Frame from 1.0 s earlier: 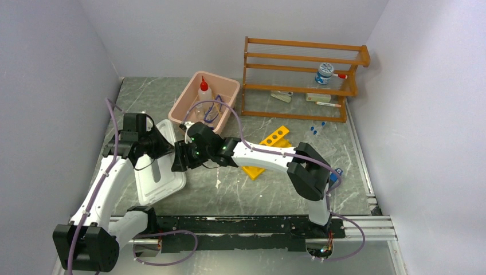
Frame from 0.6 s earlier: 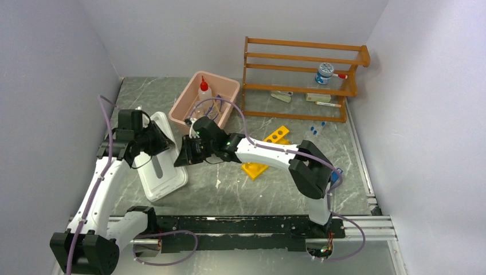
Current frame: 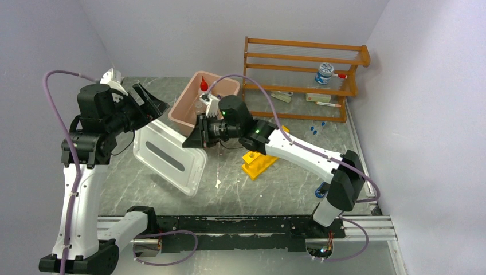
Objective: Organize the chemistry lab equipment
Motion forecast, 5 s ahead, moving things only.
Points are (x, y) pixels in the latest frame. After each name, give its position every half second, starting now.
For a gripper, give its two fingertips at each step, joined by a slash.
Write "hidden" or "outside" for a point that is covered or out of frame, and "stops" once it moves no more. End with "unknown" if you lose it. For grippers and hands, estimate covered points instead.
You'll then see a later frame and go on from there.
white plastic bin lid: (169, 157) (185, 115) (198, 85) (202, 81) (205, 78) (207, 73) (199, 94) (206, 95) (206, 95) (205, 97) (204, 100)
robot's left gripper: (151, 115)/(168, 105) (159, 107)/(174, 96) (180, 126)/(189, 112) (191, 117)/(191, 105) (196, 106)/(196, 103) (188, 88)/(189, 86) (185, 100)/(186, 98) (189, 97)/(190, 96) (181, 99)/(184, 95) (167, 101)/(176, 94) (166, 107)/(177, 100)
robot's right gripper: (184, 145)/(186, 144) (208, 108)/(209, 108) (223, 81)/(224, 82) (234, 75)/(234, 77) (241, 77)/(241, 79) (243, 85)/(248, 93) (246, 91)/(256, 98) (245, 93)/(254, 100) (227, 101)/(239, 104) (220, 114)/(233, 116) (217, 116)/(225, 117)

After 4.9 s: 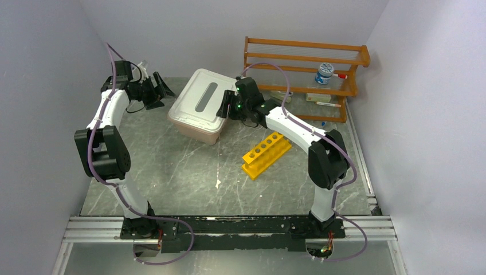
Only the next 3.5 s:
robot's left gripper: (165, 105)/(176, 97) (169, 109)/(175, 105) (169, 112)/(178, 107) (175, 91)/(189, 87) (201, 91)/(210, 90) (201, 97)/(212, 95) (161, 95)/(182, 94) (139, 124)/(162, 121)
robot's right gripper: (217, 115)/(228, 116) (215, 116)/(223, 118) (217, 117)/(227, 119) (225, 91)/(240, 93) (252, 100)/(267, 104) (265, 109)/(282, 112) (281, 125)/(305, 131) (313, 112)/(340, 121)

